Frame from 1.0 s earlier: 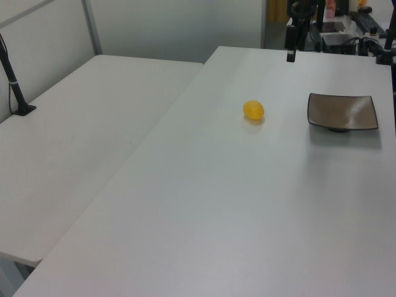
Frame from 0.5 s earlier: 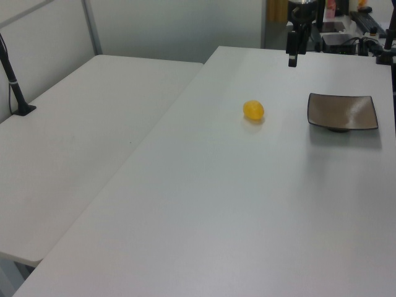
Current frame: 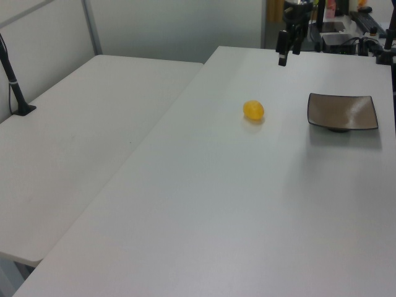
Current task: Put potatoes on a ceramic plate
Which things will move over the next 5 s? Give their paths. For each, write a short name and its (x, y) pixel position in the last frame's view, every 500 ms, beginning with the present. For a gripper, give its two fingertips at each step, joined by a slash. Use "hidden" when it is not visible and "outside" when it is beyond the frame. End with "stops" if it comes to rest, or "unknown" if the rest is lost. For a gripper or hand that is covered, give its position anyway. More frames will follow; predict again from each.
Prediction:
yellow potato: (254, 110) (254, 110) (254, 110) (254, 110) (254, 110) (257, 109) (253, 100) (273, 83) (312, 81) (332, 95) (359, 107)
gripper: (295, 56)/(283, 66) (284, 61)/(263, 66) (278, 73)/(255, 76) (265, 96)/(244, 98) (266, 100)/(245, 102) (262, 111)/(248, 114) (258, 102)/(244, 105) (278, 84)/(264, 89) (319, 81)/(308, 89) (331, 92)/(321, 101) (332, 90)/(320, 101)

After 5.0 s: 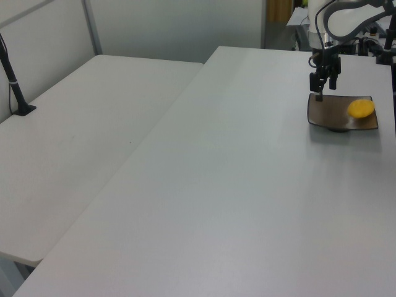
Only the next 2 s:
yellow potato: (361, 108) (335, 115) stops
gripper: (332, 90)/(320, 101) (329, 83)/(319, 95) (318, 53)/(309, 65) (310, 34)/(300, 43) (304, 41)/(296, 52)

